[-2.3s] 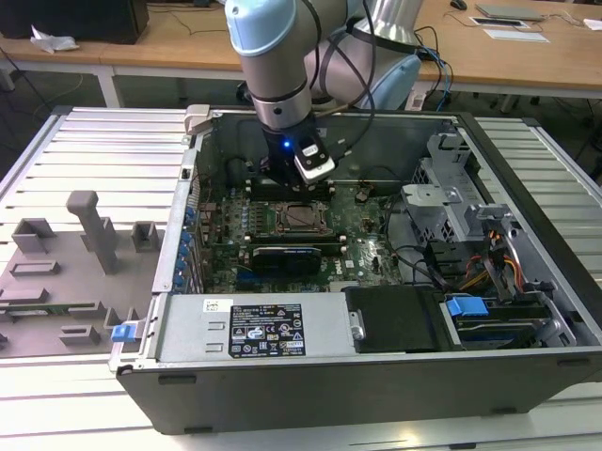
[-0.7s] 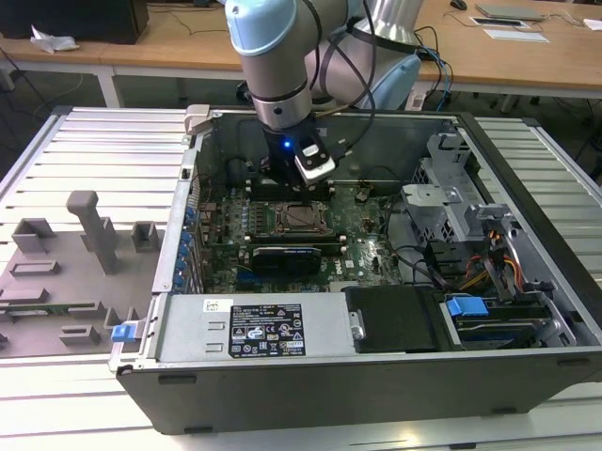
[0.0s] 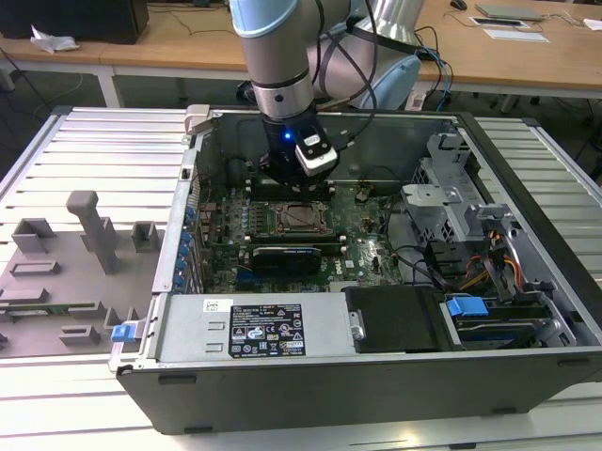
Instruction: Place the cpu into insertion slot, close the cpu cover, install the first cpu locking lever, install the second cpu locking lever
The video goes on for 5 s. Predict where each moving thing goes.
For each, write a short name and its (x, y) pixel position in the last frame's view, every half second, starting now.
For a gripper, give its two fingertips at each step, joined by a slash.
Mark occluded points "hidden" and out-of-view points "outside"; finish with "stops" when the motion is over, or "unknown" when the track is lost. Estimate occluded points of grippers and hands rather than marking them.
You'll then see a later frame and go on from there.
gripper: (308, 201)/(308, 201) (300, 202)/(300, 202) (300, 207)/(300, 207) (301, 211)/(300, 211) (301, 214)/(300, 214) (302, 215)/(301, 215) (302, 215)/(302, 215) (300, 216)/(300, 216) (301, 211)/(300, 211) stops

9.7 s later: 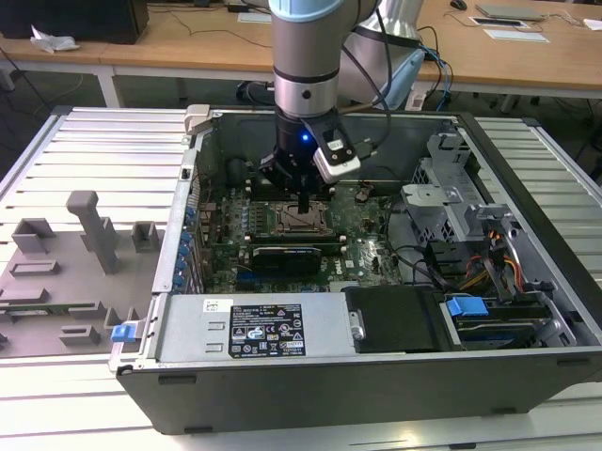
gripper: (305, 211)/(304, 211) (305, 213)/(305, 213) (305, 215)/(305, 215) (306, 218)/(305, 218) (306, 222)/(306, 222) (302, 223)/(302, 223) (299, 227)/(299, 227) (292, 228)/(291, 228) (286, 230)/(285, 230) stops

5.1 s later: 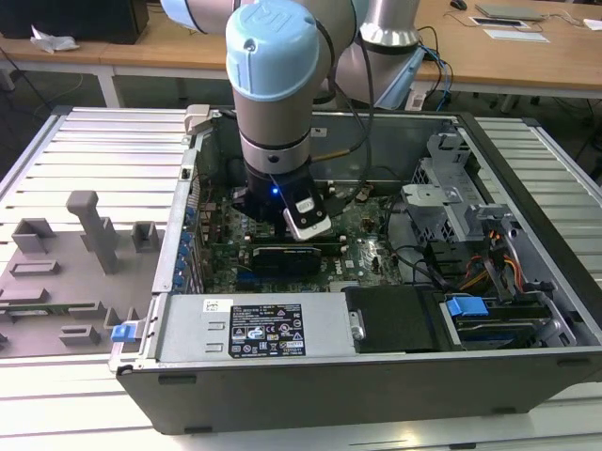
gripper: (282, 233)/(282, 233) (282, 233)/(281, 233) (278, 234)/(278, 234) (278, 234)/(277, 234) (277, 234)/(277, 234) (275, 234)/(275, 234) (276, 231)/(275, 231) (276, 231)/(275, 231) (282, 234)/(282, 234) (295, 234)/(295, 234) (301, 232)/(300, 232)

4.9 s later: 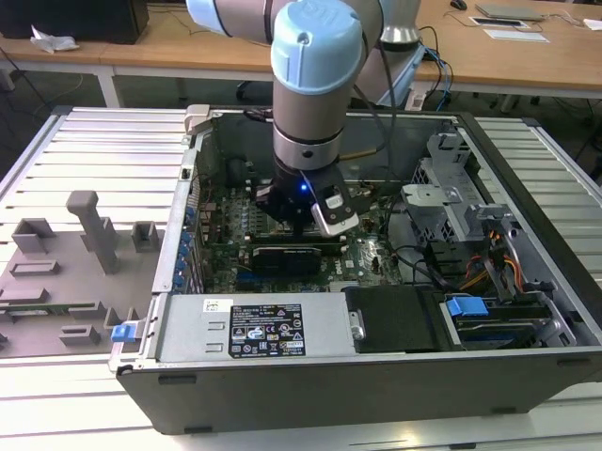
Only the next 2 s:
gripper: (300, 233)/(300, 233) (301, 225)/(301, 225) (301, 217)/(301, 217) (302, 210)/(302, 210) (303, 205)/(303, 205)

